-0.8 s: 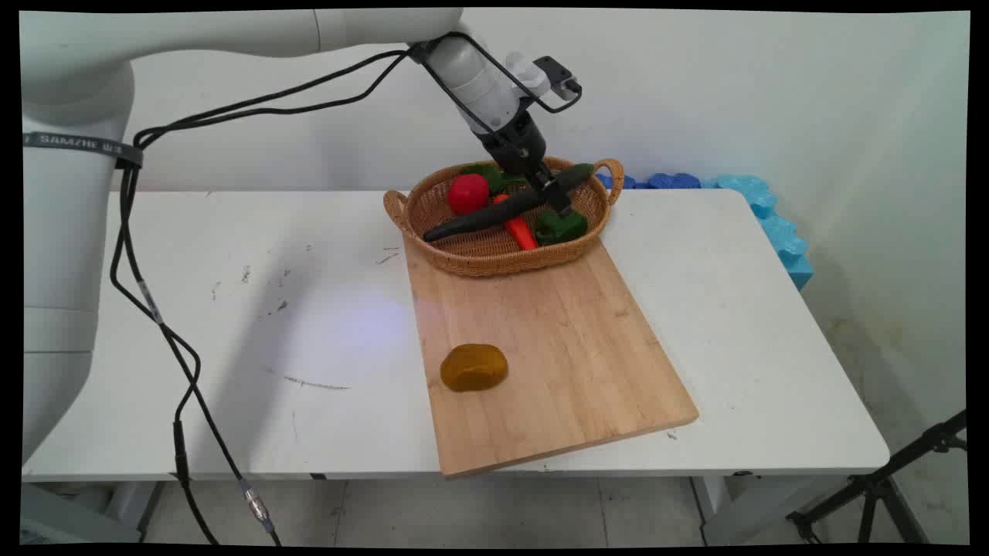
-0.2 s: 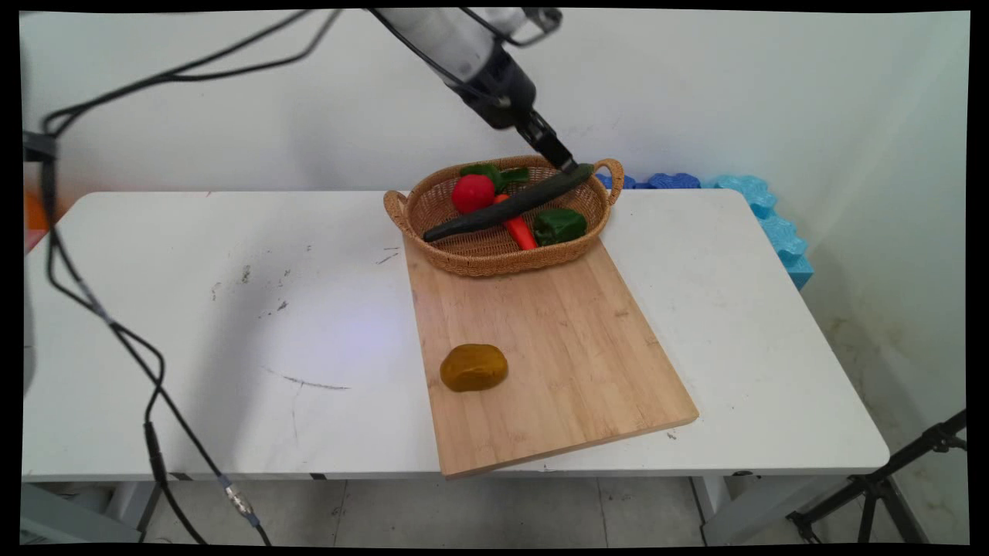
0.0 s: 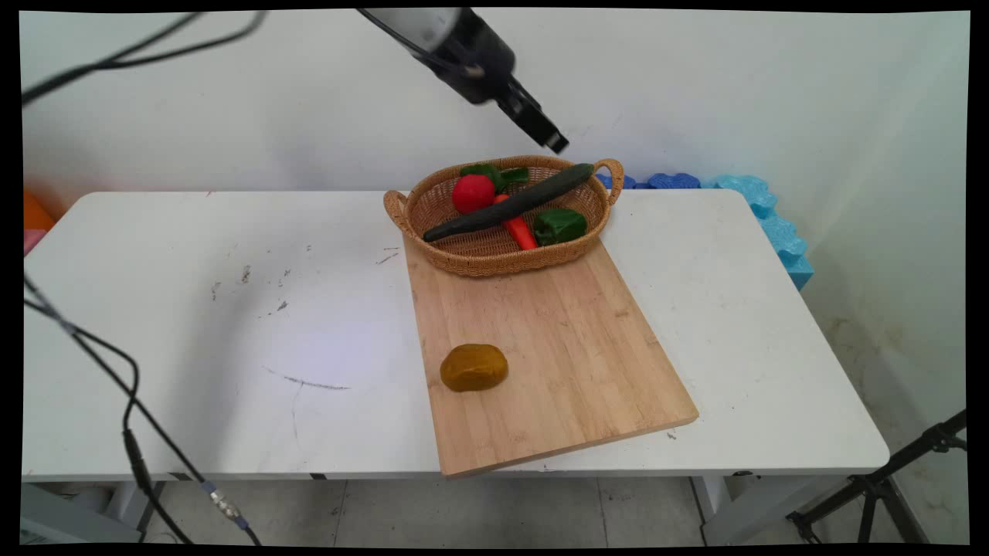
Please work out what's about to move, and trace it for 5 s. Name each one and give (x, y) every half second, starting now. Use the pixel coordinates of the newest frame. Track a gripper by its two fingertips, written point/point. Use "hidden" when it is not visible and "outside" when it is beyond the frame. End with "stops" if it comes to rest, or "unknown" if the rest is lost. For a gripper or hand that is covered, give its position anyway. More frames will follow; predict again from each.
black robot gripper: (562, 150)/(555, 136) (468, 150)/(461, 117) (358, 183)/(361, 134) (272, 249)/(286, 191) (248, 272)/(261, 211) (251, 276)/(261, 215) (268, 276)/(273, 216) (336, 283)/(327, 225) (404, 312)/(386, 255) (450, 346)/(432, 290) (473, 367)/(458, 313)

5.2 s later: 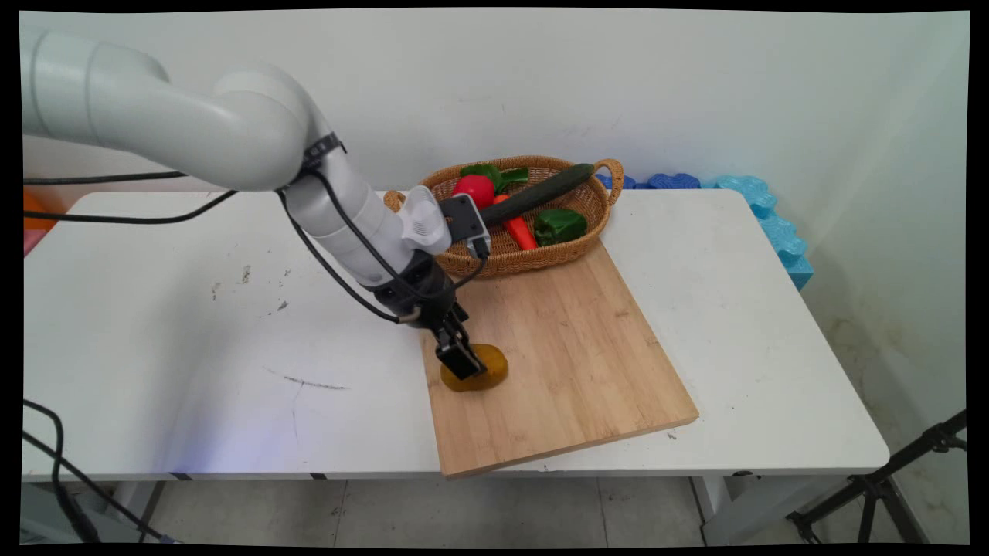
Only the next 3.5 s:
brown potato: (474, 368) (475, 365) (481, 365) (503, 301) (510, 215) (493, 192) (493, 221) (500, 241)
black robot gripper: (479, 374)/(465, 320) (484, 374)/(475, 337) (491, 371)/(482, 338) (513, 305)/(504, 280) (522, 215)/(513, 198) (505, 190)/(497, 178) (504, 218)/(496, 202) (513, 235)/(503, 214)

